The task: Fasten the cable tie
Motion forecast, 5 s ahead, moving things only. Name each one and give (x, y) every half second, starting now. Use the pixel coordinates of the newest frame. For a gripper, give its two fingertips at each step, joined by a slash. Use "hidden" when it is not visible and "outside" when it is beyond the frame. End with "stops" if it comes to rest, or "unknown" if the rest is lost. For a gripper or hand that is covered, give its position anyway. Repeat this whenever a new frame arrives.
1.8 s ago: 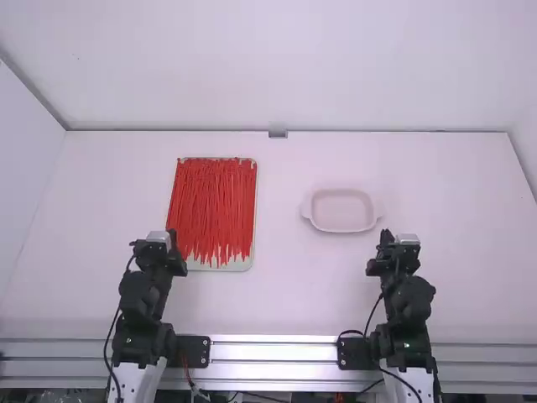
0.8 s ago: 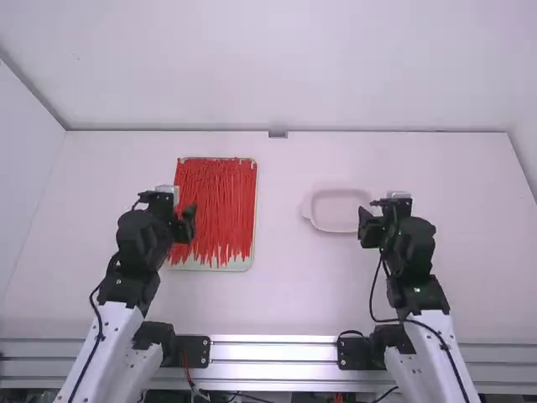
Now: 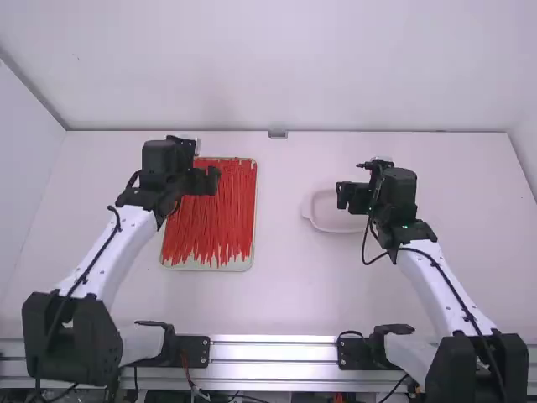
robot's left gripper: (188, 169)/(220, 173) (192, 153)/(224, 156) (192, 148)/(224, 150) (193, 155)/(224, 156) (190, 157)/(221, 158) (186, 157)/(217, 158) (165, 161)/(196, 157) (178, 163)/(206, 160) (197, 162)/(213, 161) (199, 162)/(211, 161) (200, 168)/(211, 168)
robot's right gripper: (338, 184)/(370, 184) (334, 182)/(367, 183) (328, 182)/(361, 181) (328, 183)/(361, 183) (328, 184)/(361, 184) (328, 184)/(361, 183) (328, 184)/(361, 183) (328, 184)/(361, 183) (325, 183)/(358, 182) (311, 182)/(343, 179) (310, 181)/(341, 178)

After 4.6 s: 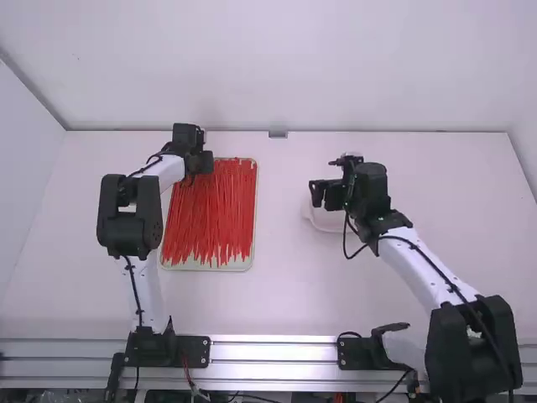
robot's left gripper: (199, 162)/(211, 162) (198, 170)/(212, 169) (190, 165)/(212, 164) (187, 172)/(214, 171) (181, 150)/(212, 150) (177, 143)/(207, 141) (186, 153)/(214, 152) (195, 157)/(209, 156) (200, 160)/(206, 159) stops
robot's right gripper: (310, 182)/(343, 179) (310, 181)/(342, 178) (309, 179)/(340, 176) (307, 184)/(337, 180) (301, 182)/(332, 178) (301, 183)/(332, 179) (303, 184)/(333, 179) (303, 186)/(333, 182) stops

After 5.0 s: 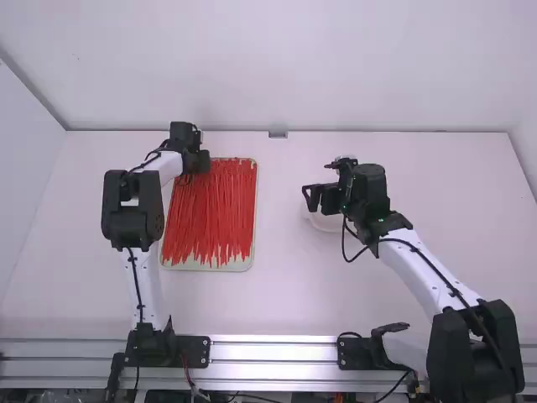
red cable tie: (190, 207) (190, 207) (191, 207) (193, 198) (198, 181) (205, 159) (207, 171) (206, 181) (230, 188) (243, 179) (262, 185)
robot's left gripper: (202, 163)/(205, 163) (202, 164)/(205, 164) (203, 164)/(204, 164) (202, 162)/(204, 162) (194, 116)/(195, 116) (202, 100)/(203, 100) (213, 115)/(214, 115) (205, 135)/(207, 135) (229, 144)/(231, 144) (236, 131)/(237, 132) (257, 137)/(258, 138)
robot's right gripper: (304, 188)/(334, 184) (304, 188)/(334, 184) (303, 188)/(333, 184) (303, 187)/(333, 182) (296, 173)/(325, 166) (294, 160)/(321, 152) (293, 151)/(321, 142) (280, 160)/(306, 148) (256, 173)/(278, 158) (246, 179)/(263, 165) (250, 176)/(259, 168)

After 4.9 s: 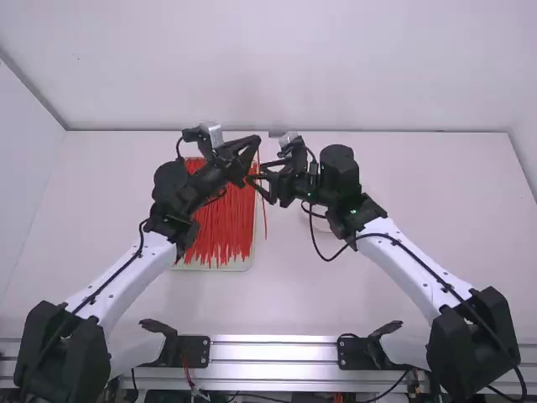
red cable tie: (262, 185) (264, 185) (268, 184) (274, 182) (281, 181) (281, 181) (281, 179) (271, 169) (266, 166) (267, 171) (268, 176)
robot's left gripper: (257, 138)/(258, 138) (256, 137)/(258, 138) (250, 130)/(267, 141) (244, 112)/(251, 140) (277, 135)/(272, 160) (284, 143)/(282, 153) (283, 145)/(283, 145) (268, 129)/(268, 129) (264, 117)/(264, 117) (266, 107)/(266, 107) (267, 123)/(267, 123)
robot's right gripper: (248, 177)/(261, 166) (255, 172)/(255, 172) (274, 165)/(274, 165) (287, 168)/(287, 168) (279, 170)/(279, 170) (279, 170)/(279, 170) (279, 169)/(279, 169) (276, 187)/(283, 151) (279, 196)/(283, 153) (281, 202)/(282, 159) (278, 205)/(276, 171)

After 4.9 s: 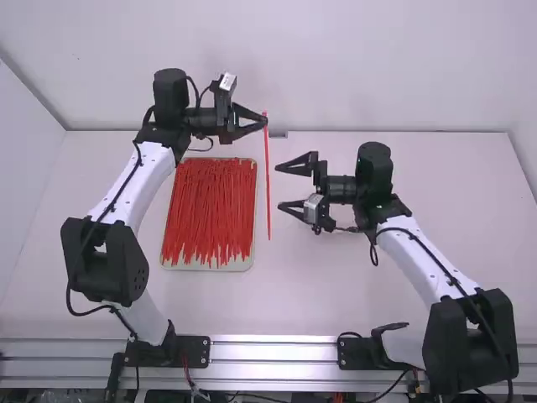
red cable tie: (268, 175) (269, 177) (269, 178) (270, 176) (270, 176) (270, 175) (270, 174) (269, 168) (271, 151) (273, 140) (270, 140)
robot's right gripper: (279, 204)/(277, 168) (279, 208)/(277, 178) (271, 211)/(269, 196) (273, 211)/(273, 206) (274, 209)/(274, 209) (274, 209)/(274, 209) (274, 210)/(274, 210) (273, 202)/(273, 202) (272, 170)/(272, 170) (282, 142)/(282, 142) (271, 144)/(271, 144)

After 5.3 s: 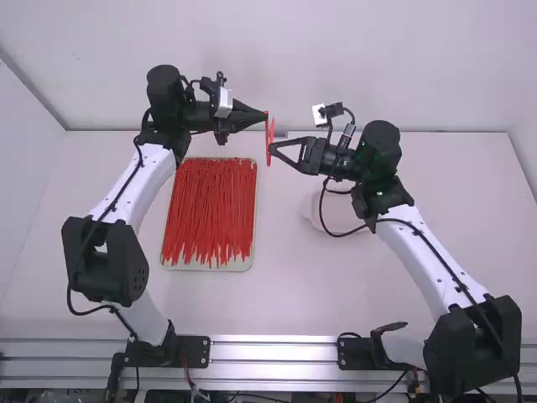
red cable tie: (269, 141) (271, 142) (273, 143) (274, 144) (274, 144) (274, 145) (275, 145) (277, 144) (279, 142) (282, 141) (284, 139)
robot's left gripper: (267, 116)/(267, 116) (270, 119)/(270, 119) (273, 121)/(273, 121) (278, 122)/(278, 122) (277, 121)/(277, 121) (277, 123)/(277, 123) (277, 125)/(277, 125) (280, 128)/(280, 128) (282, 128)/(282, 128) (284, 128)/(284, 128) (286, 129)/(286, 129)
robot's right gripper: (270, 146)/(270, 146) (270, 151)/(270, 151) (273, 149)/(273, 149) (273, 150)/(273, 150) (272, 151)/(272, 151) (273, 151)/(273, 151) (274, 149)/(274, 149) (277, 144)/(277, 144) (280, 139)/(280, 139) (282, 137)/(282, 137) (285, 133)/(285, 133)

